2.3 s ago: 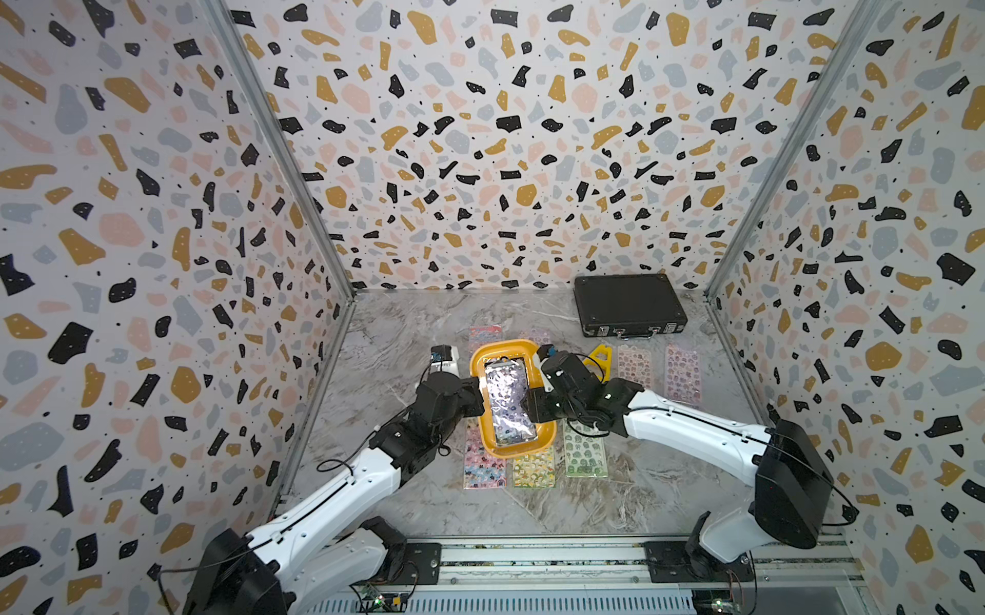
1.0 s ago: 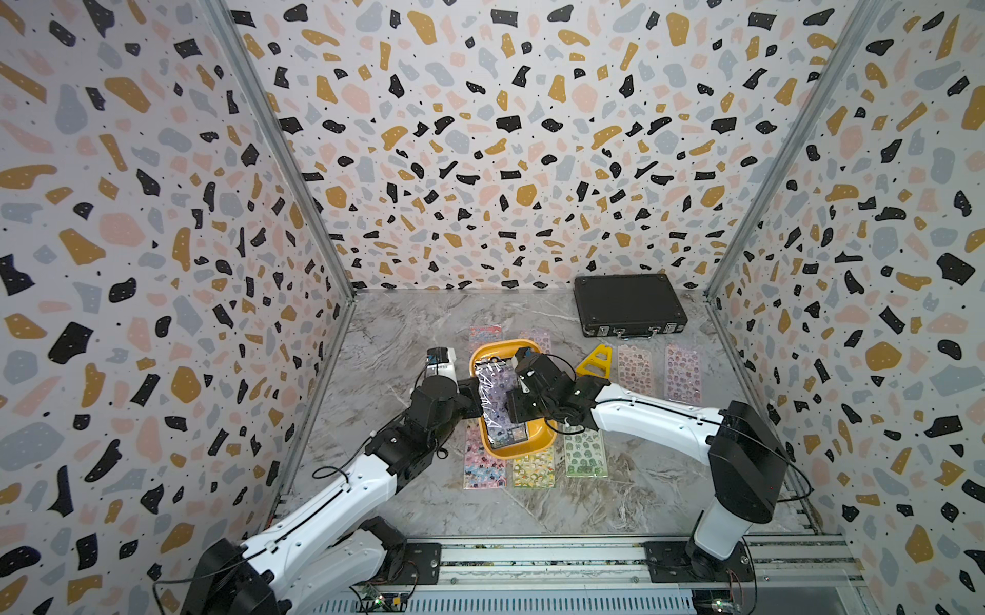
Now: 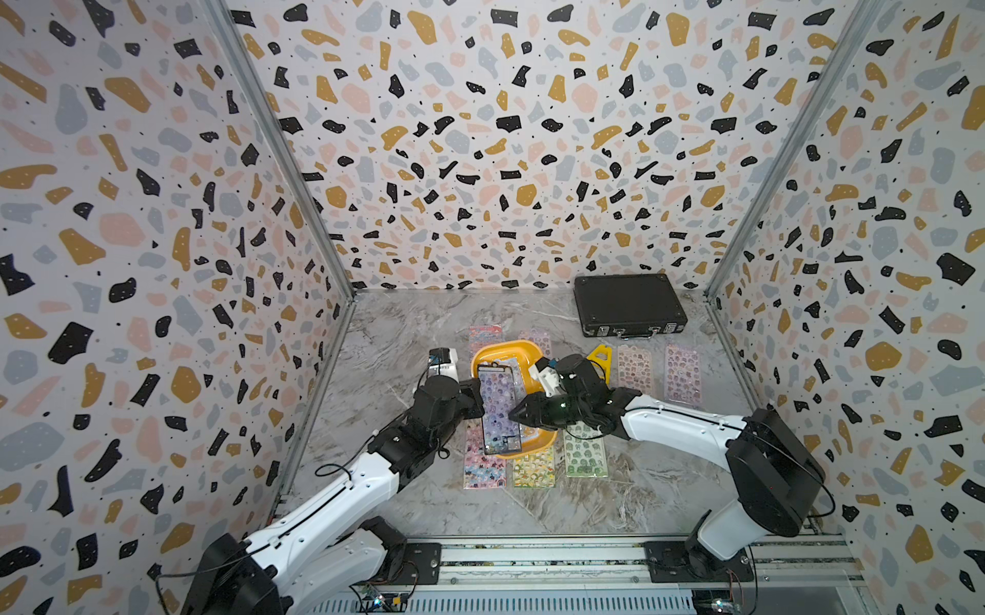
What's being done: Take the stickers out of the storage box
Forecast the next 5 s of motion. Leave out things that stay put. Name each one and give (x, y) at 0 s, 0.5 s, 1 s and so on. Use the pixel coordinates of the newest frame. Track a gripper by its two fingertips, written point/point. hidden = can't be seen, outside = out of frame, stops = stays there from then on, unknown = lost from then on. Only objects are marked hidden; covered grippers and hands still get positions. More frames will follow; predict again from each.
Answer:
purple sticker sheet with black border: (499, 407) (495, 407) (497, 405) (506, 400) (512, 398) (517, 396) (518, 399) (514, 401) (509, 404) stops

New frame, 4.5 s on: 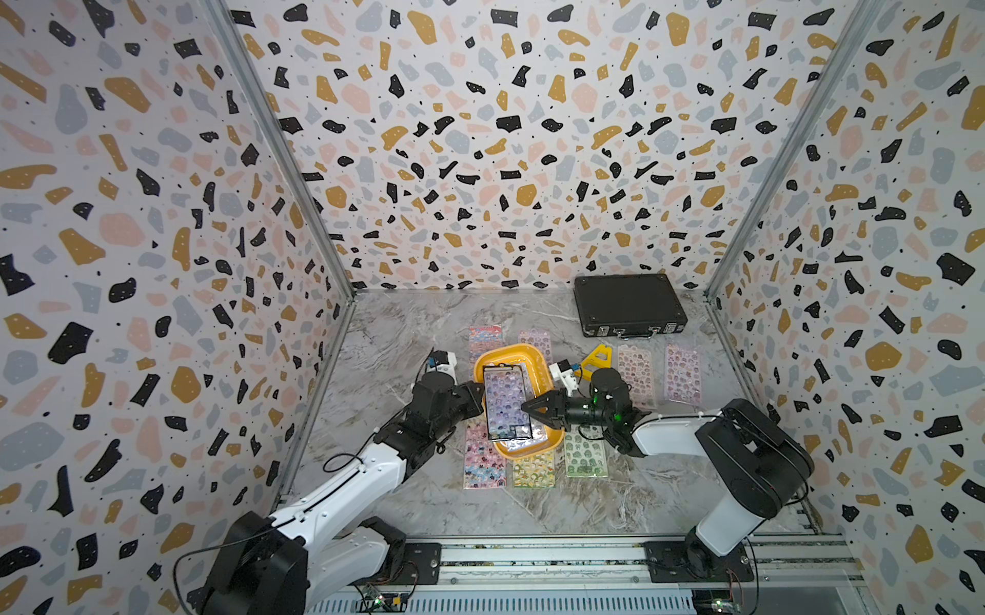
yellow storage box: (517, 400) (517, 401) (512, 395) (493, 389) (481, 387) (480, 387) (482, 387) (483, 387) (487, 388) (505, 394) (511, 392)
purple sticker sheet with black border: (508, 403) (506, 404) (509, 404) (546, 391) (609, 427) (635, 456) stops
light blue sticker sheet: (514, 404) (514, 404) (509, 398) (492, 393) (480, 391) (478, 391) (479, 391) (482, 391) (485, 392) (503, 397) (508, 395)
left gripper: (485, 391)/(477, 395) (485, 392)/(477, 397) (479, 391)/(471, 395) (463, 391)/(455, 395) (453, 392)/(445, 397) (452, 392)/(444, 397) (453, 392)/(445, 397) (454, 392)/(446, 397) (457, 392)/(449, 396) (473, 391)/(465, 395) (479, 388)/(471, 393)
right gripper: (520, 404)/(522, 409) (519, 409)/(520, 414) (522, 411)/(523, 414) (559, 395)/(561, 400) (618, 427)/(620, 432) (645, 452)/(647, 457) (649, 451)/(651, 458) (646, 443)/(648, 453) (620, 428)/(620, 443) (529, 407)/(536, 426) (513, 398)/(516, 422)

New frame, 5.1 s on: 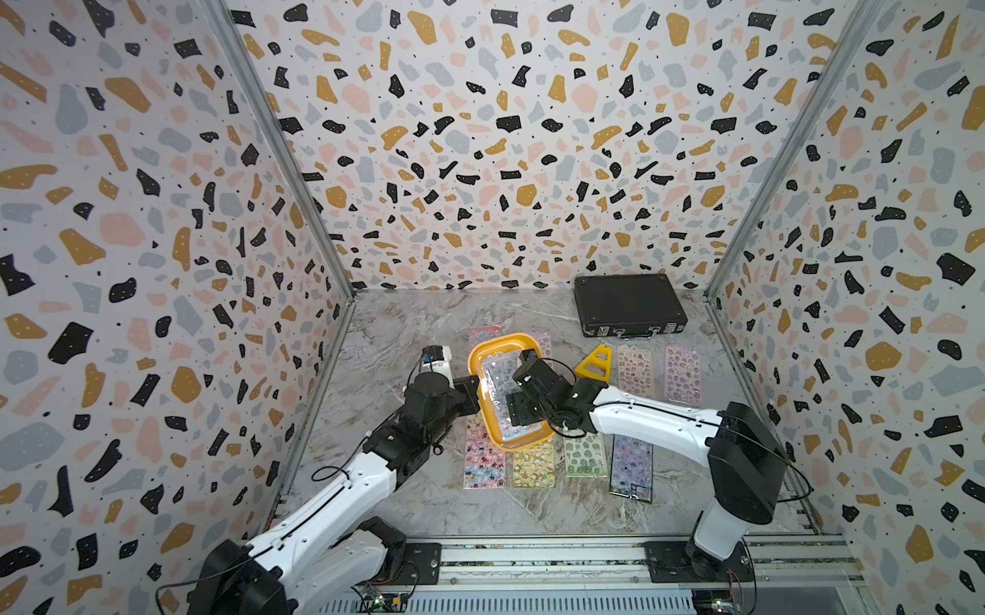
yellow storage box: (512, 392) (516, 388) (516, 387) (518, 388) (522, 386) (510, 390) (490, 388) (481, 381) stops
light blue sticker sheet: (509, 395) (509, 392) (506, 394) (506, 400) (514, 400) (517, 406) (573, 381) (658, 401) (680, 430) (683, 451) (688, 451)
left gripper: (480, 387)/(473, 392) (483, 383)/(476, 388) (484, 381)/(476, 386) (486, 381)/(478, 385) (489, 380)/(482, 384) (479, 386)/(471, 391) (461, 391)/(453, 395) (452, 388)/(444, 393) stops
right gripper: (509, 397)/(512, 421) (505, 400)/(509, 420) (508, 408)/(510, 415) (510, 412)/(512, 417) (516, 412)/(517, 417) (524, 416)/(525, 421) (581, 393)/(583, 398) (652, 417)/(653, 422) (681, 440)/(684, 445) (698, 455)/(703, 460) (703, 461)/(719, 466)

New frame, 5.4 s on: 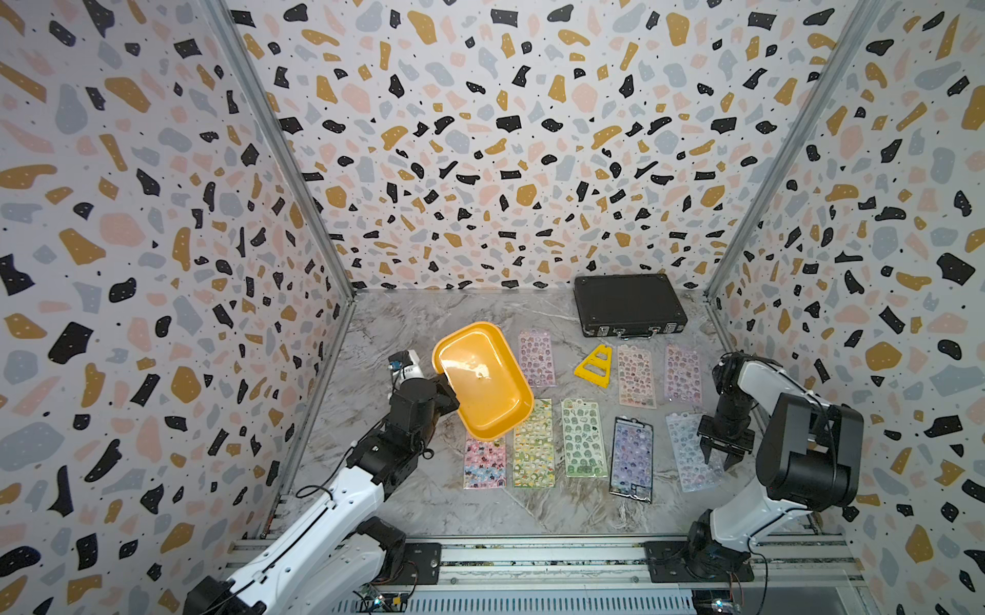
yellow storage box: (483, 380) (482, 380) (487, 382) (483, 373) (462, 348) (416, 339) stops
left gripper: (454, 386)/(446, 391) (453, 386)/(445, 391) (456, 387)/(449, 392) (452, 379)/(444, 384) (432, 355)/(424, 361) (386, 334)/(379, 341) (387, 326)/(377, 339) (402, 316)/(383, 333) (417, 337)/(387, 328) (415, 382)/(356, 390) (421, 389)/(362, 400)
right gripper: (705, 460)/(726, 467) (705, 458)/(729, 467) (663, 397)/(681, 406) (601, 382)/(620, 390) (602, 397)/(636, 393) (603, 391)/(641, 388) (600, 395)/(639, 391) (616, 391)/(654, 391) (644, 392)/(688, 397) (654, 406)/(714, 411) (653, 402)/(715, 405)

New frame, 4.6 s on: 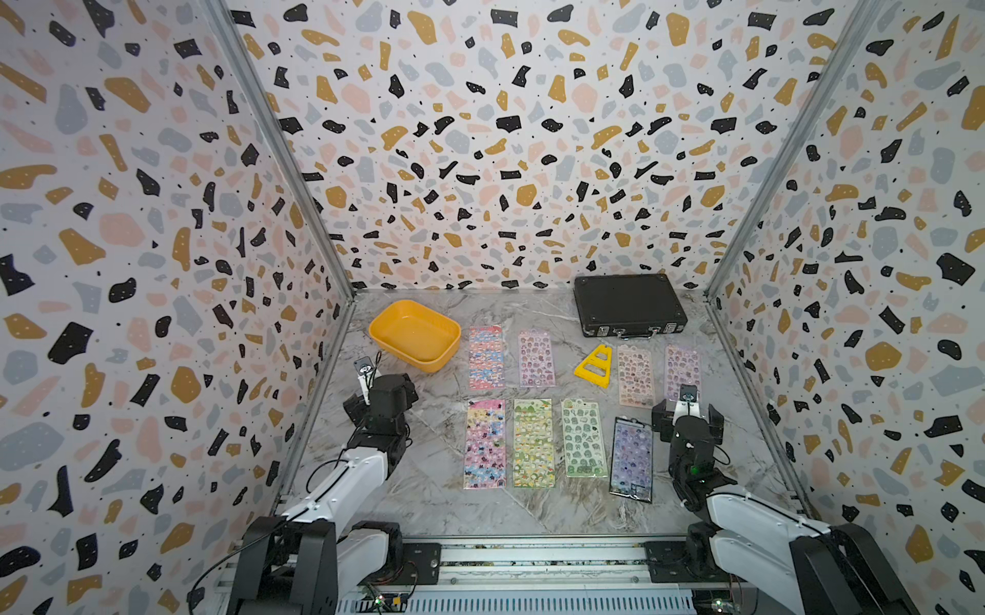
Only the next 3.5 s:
left gripper: (414, 391)/(349, 403) (423, 389)/(365, 400) stops
right gripper: (656, 409)/(719, 414) (653, 400)/(714, 403) (646, 391)/(703, 393) stops

